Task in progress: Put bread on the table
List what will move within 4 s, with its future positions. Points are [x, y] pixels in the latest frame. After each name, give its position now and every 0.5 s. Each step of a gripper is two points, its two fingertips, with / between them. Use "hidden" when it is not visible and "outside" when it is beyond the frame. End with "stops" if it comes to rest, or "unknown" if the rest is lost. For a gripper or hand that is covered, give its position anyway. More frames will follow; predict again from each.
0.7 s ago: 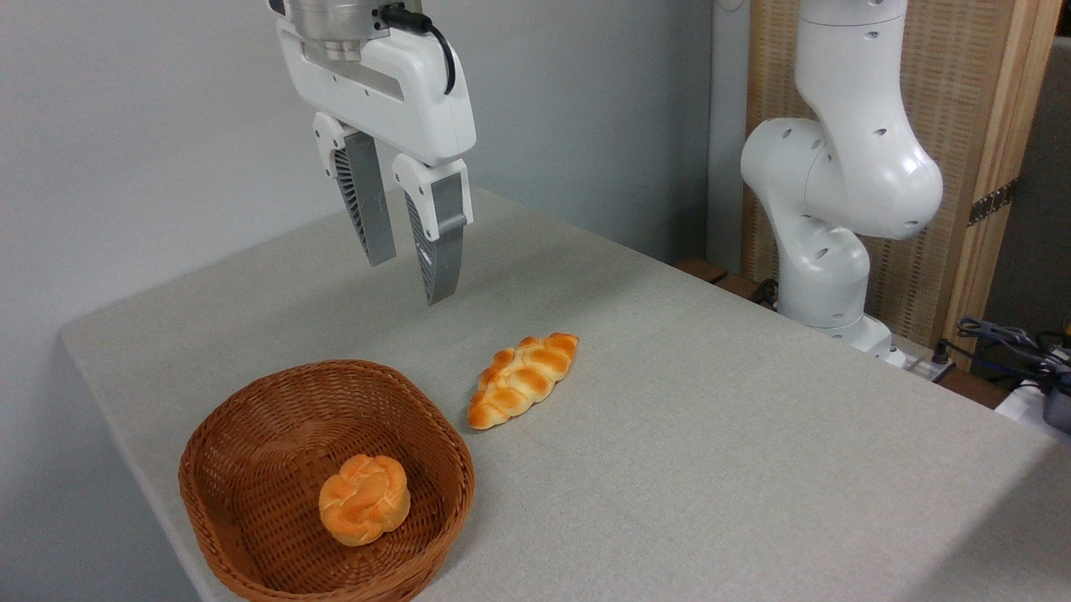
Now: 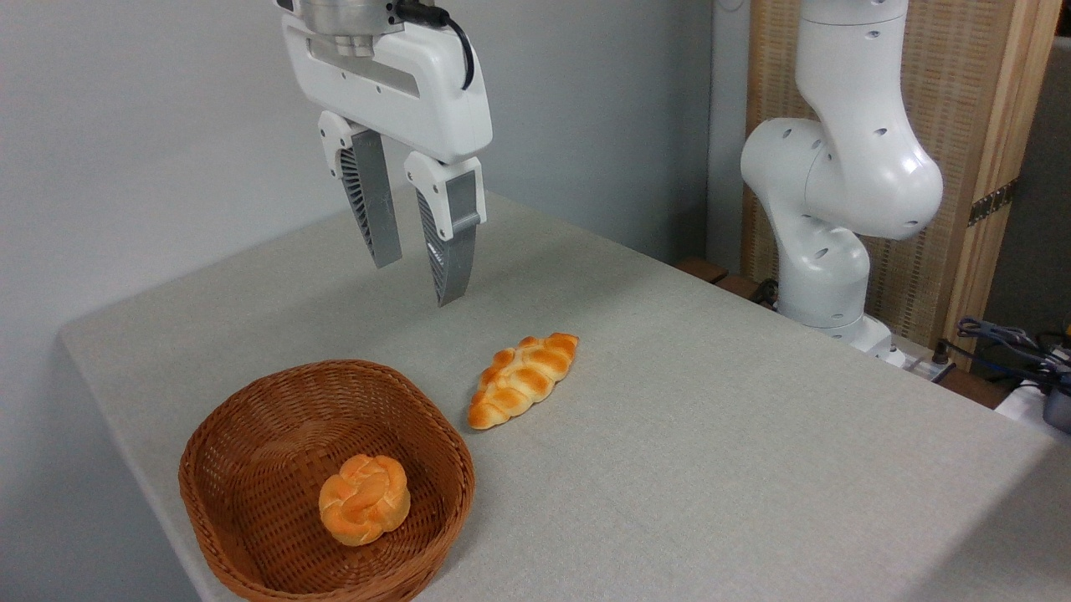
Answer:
round knotted bread roll: [365, 498] [365, 498] [365, 498] [364, 499] [363, 500] [360, 500] [369, 446] [486, 394] [562, 432]
robot gripper: [387, 264]/[447, 304] [376, 328]/[425, 373] [365, 392]/[403, 442] [361, 440]/[387, 493] [368, 467]/[380, 518] [370, 475]/[378, 520] [377, 422]/[390, 460] [488, 374]/[505, 409] [559, 398]/[576, 435]

